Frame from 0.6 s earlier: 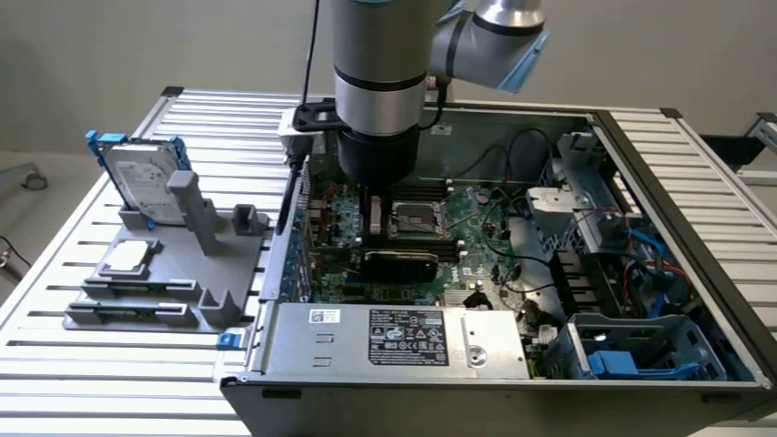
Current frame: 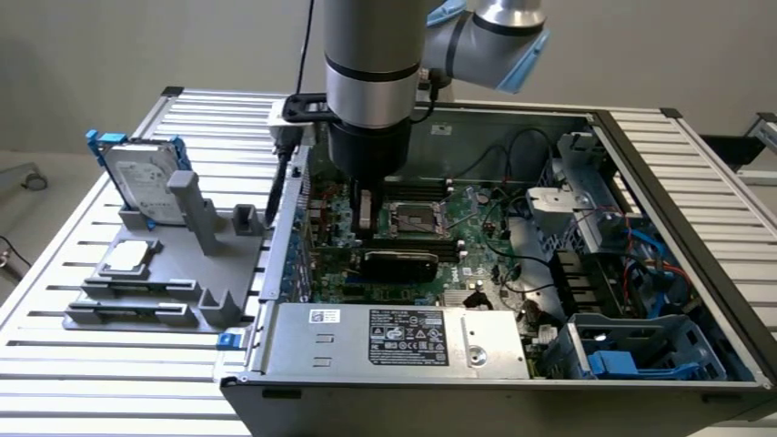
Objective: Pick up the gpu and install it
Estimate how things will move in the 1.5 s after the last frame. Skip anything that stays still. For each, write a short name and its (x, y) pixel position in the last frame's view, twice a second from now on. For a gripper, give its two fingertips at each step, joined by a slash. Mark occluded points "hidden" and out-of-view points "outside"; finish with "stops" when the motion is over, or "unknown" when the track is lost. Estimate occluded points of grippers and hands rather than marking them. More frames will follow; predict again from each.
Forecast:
gripper: (365, 236)/(365, 237) (352, 236)/(352, 236) (347, 234)/(347, 235) (353, 231)/(353, 231)

